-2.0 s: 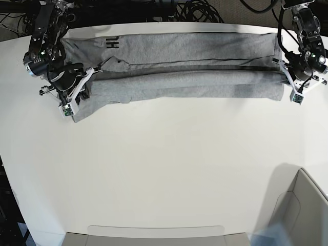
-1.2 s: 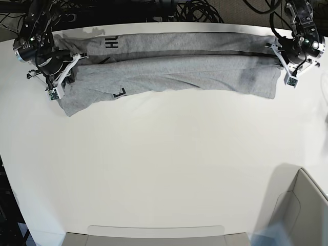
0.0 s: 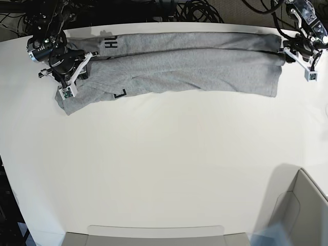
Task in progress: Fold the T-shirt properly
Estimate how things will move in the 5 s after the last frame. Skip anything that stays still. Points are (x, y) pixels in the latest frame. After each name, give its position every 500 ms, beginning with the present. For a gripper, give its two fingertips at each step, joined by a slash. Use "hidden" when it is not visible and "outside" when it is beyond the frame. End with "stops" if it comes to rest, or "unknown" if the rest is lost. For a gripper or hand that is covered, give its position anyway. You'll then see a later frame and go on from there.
grey T-shirt with black lettering: (163, 66) (163, 66) (163, 66) (163, 66) (163, 69) (164, 73) (166, 75) (172, 76) (177, 75) (173, 75) (168, 74)
robot's left gripper: (299, 59)/(285, 57) (304, 57)/(289, 55) (292, 65)/(276, 62) (283, 58)/(268, 56) (270, 63)/(257, 62) (263, 67)/(254, 65) (261, 63)/(260, 63) (285, 78)/(284, 78) (300, 94)/(298, 94) (255, 78)/(254, 77) (212, 75)/(210, 74)

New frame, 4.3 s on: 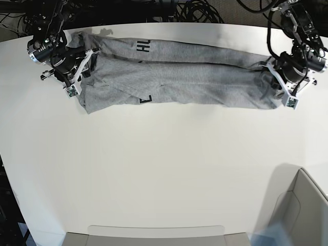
grey T-shirt with black lettering: (175, 75) (170, 74) (164, 73) (159, 73) (159, 73) (159, 73) (159, 73) (159, 73) (159, 73) (160, 73) (164, 74)
robot's left gripper: (270, 83)/(269, 82) (231, 77)/(229, 76) (200, 74)/(198, 72) (202, 79)/(193, 71) (231, 81)/(230, 81) (223, 82)/(223, 82) (213, 77)/(213, 77) (180, 85)/(180, 84) (191, 65)/(190, 65) stops
robot's right gripper: (86, 76)/(79, 79) (90, 76)/(83, 79) (90, 76)/(83, 79) (92, 76)/(85, 79) (92, 76)/(85, 79) (92, 77)/(85, 80) (92, 76)/(85, 79) (92, 77)/(85, 80) (85, 78)/(78, 80) (96, 75)/(91, 75) (116, 74)/(111, 75)

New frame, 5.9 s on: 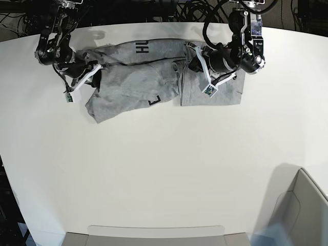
grey T-shirt with black lettering: (162, 75) (157, 77) (155, 78) (172, 77) (192, 75) stops
robot's left gripper: (191, 62)/(191, 61) (200, 60)/(199, 60) (218, 61)/(218, 61) (251, 58)/(251, 58) (249, 52)/(248, 52) stops
robot's right gripper: (98, 86)/(97, 86) (83, 90)/(81, 89) (89, 99)/(88, 99) (150, 93)/(148, 93) (202, 83)/(200, 84) (215, 76)/(212, 78) (244, 58)/(233, 72) (189, 84)/(174, 90) (204, 67)/(190, 75) (232, 27)/(223, 40) (202, 79)/(197, 82)

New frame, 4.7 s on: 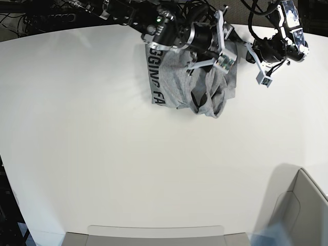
grey T-shirt with black lettering: (193, 72) (193, 72) (194, 72) (197, 71) (196, 71) (197, 70) (196, 70) (194, 71) (200, 86) (196, 96) (198, 98)
robot's left gripper: (248, 52)/(248, 52) (248, 52)/(248, 52) (248, 52)/(248, 52) (248, 52)/(248, 52) (248, 52)/(248, 52) (246, 52)/(246, 52) (235, 57)/(234, 56) (214, 42)/(214, 41) (233, 68)/(233, 67) (232, 127)/(232, 127) (193, 109)/(193, 109)
robot's right gripper: (238, 50)/(228, 64) (190, 89)/(190, 89) (216, 100)/(215, 100) (233, 103)/(233, 104) (220, 96)/(220, 97) (239, 78)/(239, 78) (191, 88)/(190, 88) (139, 69)/(139, 69) (161, 52)/(160, 52) (187, 48)/(187, 48) (116, 83)/(116, 83)

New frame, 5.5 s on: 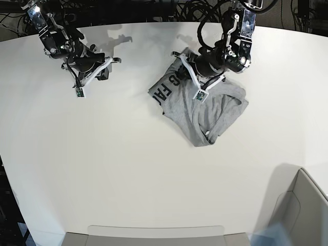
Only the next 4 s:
grey T-shirt with black lettering: (199, 100) (222, 112) (231, 118) (233, 120) (237, 118) (244, 113) (250, 109) stops
robot's left gripper: (179, 70)/(178, 70) (247, 85)/(247, 85) (223, 110)/(223, 110) (227, 115)/(227, 115) (262, 106)/(262, 106) (251, 107)/(251, 107) (273, 100)/(273, 100) (273, 51)/(272, 51) (273, 13)/(273, 13)
robot's right gripper: (104, 78)/(104, 78) (108, 78)/(108, 78) (108, 76)/(108, 76) (109, 67)/(109, 67) (114, 69)/(114, 69) (120, 83)/(120, 83) (122, 72)/(122, 72) (115, 23)/(115, 23) outside

